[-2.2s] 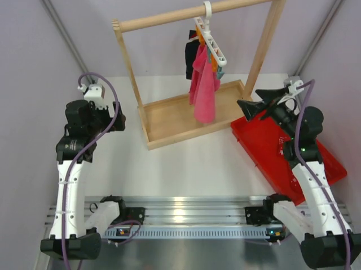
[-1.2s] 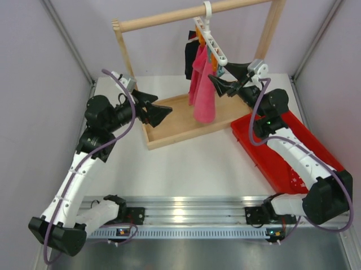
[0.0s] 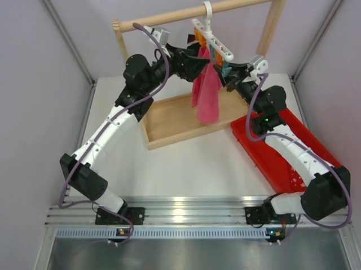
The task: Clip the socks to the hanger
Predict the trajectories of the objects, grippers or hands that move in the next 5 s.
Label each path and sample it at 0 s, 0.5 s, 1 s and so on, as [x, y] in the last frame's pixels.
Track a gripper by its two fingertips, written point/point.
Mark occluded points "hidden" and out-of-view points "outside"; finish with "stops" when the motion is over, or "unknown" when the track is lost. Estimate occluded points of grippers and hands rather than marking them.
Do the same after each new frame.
robot's left gripper: [195, 52]/[209, 59] [209, 50]/[221, 58] [217, 51]/[224, 56] [218, 50]/[223, 54] [210, 50]/[220, 56] [207, 52]/[216, 57] [214, 58]/[220, 60] [217, 52]/[222, 54] [222, 53]/[223, 53] stops
robot's right gripper: [214, 63]/[217, 61] [214, 64]/[217, 61] [214, 64]/[217, 61] [216, 63]/[219, 60] [215, 64]/[218, 61] [215, 64]/[218, 61] [215, 64]/[218, 62] [215, 64]/[218, 61] [216, 67]/[223, 60] [244, 81]/[262, 70] [283, 117]/[293, 115]

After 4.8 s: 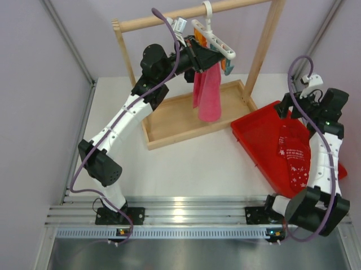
red snowflake sock: [297, 163] [297, 163] [297, 163] [297, 163] [296, 163] [296, 162] [294, 145] [271, 120] [237, 104] [222, 99] [222, 98]
robot's right gripper: [274, 106]/[290, 102] [288, 128]/[297, 128] [287, 140]/[297, 141] [292, 143]/[293, 143] [290, 142]/[300, 142] [293, 143]/[293, 144] [296, 130]/[297, 130] [272, 107]/[273, 107] [236, 93]/[236, 92] [223, 83]/[224, 82] [224, 80]/[224, 80]

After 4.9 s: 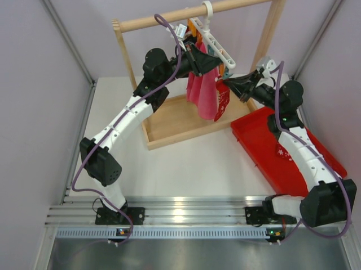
red snowflake sock: [222, 98] [223, 98] [223, 98] [221, 96] [221, 95] [222, 95] [221, 95] [217, 94] [216, 93] stops
robot's left gripper: [221, 59]/[222, 59] [221, 59]/[222, 59] [221, 59]/[222, 60] [221, 59]/[222, 60] [221, 59]/[222, 60] [221, 59]/[222, 60] [218, 59]/[222, 59] [212, 64]/[221, 64] [203, 68]/[214, 69] [195, 79]/[207, 86] [200, 79]/[210, 93]
robot's right gripper: [224, 80]/[224, 80] [225, 81]/[225, 80] [224, 80]/[224, 80] [223, 77]/[223, 77] [223, 76]/[224, 76] [224, 76]/[224, 75] [224, 76]/[225, 75] [223, 78]/[226, 74] [226, 86]/[233, 75] [218, 92]/[227, 80] [219, 81]/[226, 75]

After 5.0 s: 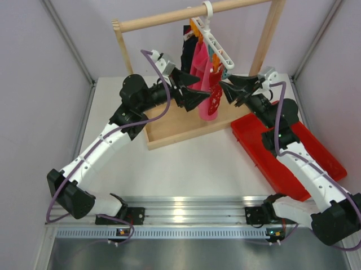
robot's left gripper: [200, 79]/[210, 93] [217, 77]/[225, 93] [225, 73]/[233, 87] [223, 71]/[233, 86] [217, 68]/[229, 83] [223, 65]/[234, 80] [227, 68]/[233, 75] [228, 67]/[229, 68] [229, 65]/[231, 67] [229, 65]/[231, 67] [228, 68]/[230, 70]
robot's right gripper: [220, 80]/[226, 75] [222, 79]/[224, 77] [224, 78]/[226, 76] [224, 78]/[227, 76] [224, 79]/[226, 77] [223, 79]/[225, 78] [223, 80]/[225, 78] [226, 93]/[239, 83] [271, 116]/[281, 111] [286, 129]/[294, 129] [283, 127]/[291, 128]

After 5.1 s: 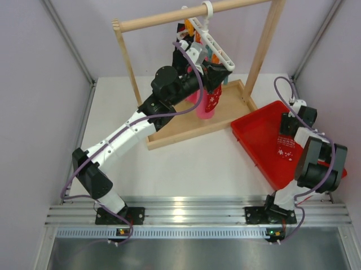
red snowflake sock: [287, 143] [284, 141] [279, 144] [275, 149] [275, 150] [268, 135] [254, 112] [231, 109] [228, 106] [226, 104] [225, 103]
robot's right gripper: [281, 129]/[290, 130] [279, 128]/[282, 128] [271, 130]/[271, 129] [263, 137]/[271, 132] [265, 140]/[273, 137] [265, 134]/[265, 134] [254, 95]/[254, 95] [230, 95]/[230, 95] [227, 91]/[228, 90] [226, 91]/[227, 90] [226, 87]/[226, 87]

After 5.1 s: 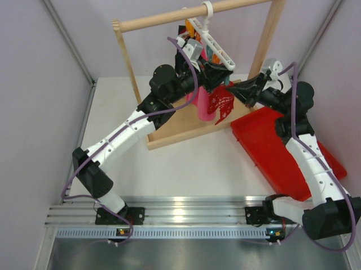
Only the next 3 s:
robot's left gripper: [230, 69]/[232, 71] [230, 69]/[233, 72] [225, 69]/[238, 79] [200, 80]/[216, 93] [170, 102]/[186, 117] [115, 113]/[137, 122] [88, 131]/[113, 133]
robot's right gripper: [226, 86]/[227, 86] [226, 85]/[227, 85] [227, 84]/[227, 83] [226, 89]/[233, 81] [233, 104]/[250, 89] [247, 124]/[268, 111] [257, 132]/[280, 123]

